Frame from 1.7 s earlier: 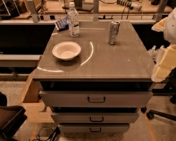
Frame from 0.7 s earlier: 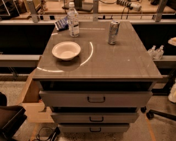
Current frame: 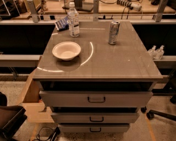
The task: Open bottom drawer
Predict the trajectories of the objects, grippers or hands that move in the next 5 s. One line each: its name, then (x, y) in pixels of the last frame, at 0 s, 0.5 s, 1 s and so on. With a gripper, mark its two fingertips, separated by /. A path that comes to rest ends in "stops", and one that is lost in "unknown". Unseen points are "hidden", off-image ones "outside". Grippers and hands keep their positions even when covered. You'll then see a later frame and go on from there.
robot gripper with yellow fingers: outside (172, 100)/(175, 138) (171, 100)/(173, 138) (159, 110)/(164, 140) (148, 118)/(152, 140) (138, 124)/(142, 140) (132, 128)/(135, 140) (130, 128)/(133, 140) (124, 129)/(126, 140) (117, 130)/(119, 140) (110, 132)/(113, 140)

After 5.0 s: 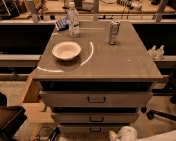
robot gripper with yellow fingers: (110, 132)/(113, 140) (103, 132)/(105, 140) (100, 132)/(102, 140) (99, 131)/(101, 140) (98, 130)/(100, 139) (97, 129)/(98, 138) (95, 128)/(96, 137) (95, 128)/(96, 135) (94, 128)/(95, 133) stops

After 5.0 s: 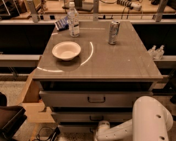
gray bottom drawer with black handle: (94, 128) (94, 131) (94, 132) (94, 132) (94, 134) stops
robot gripper with yellow fingers: (95, 129)/(95, 132) (95, 134)/(95, 137) (95, 135)/(95, 138) (95, 134)/(95, 138) outside outside outside outside outside outside (106, 133)/(107, 137)

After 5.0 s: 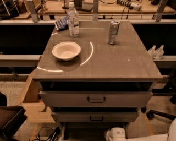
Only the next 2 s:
robot gripper with yellow fingers: (106, 133)/(107, 137) (107, 134)/(108, 137) (108, 134)/(109, 138) (109, 135)/(110, 138) outside

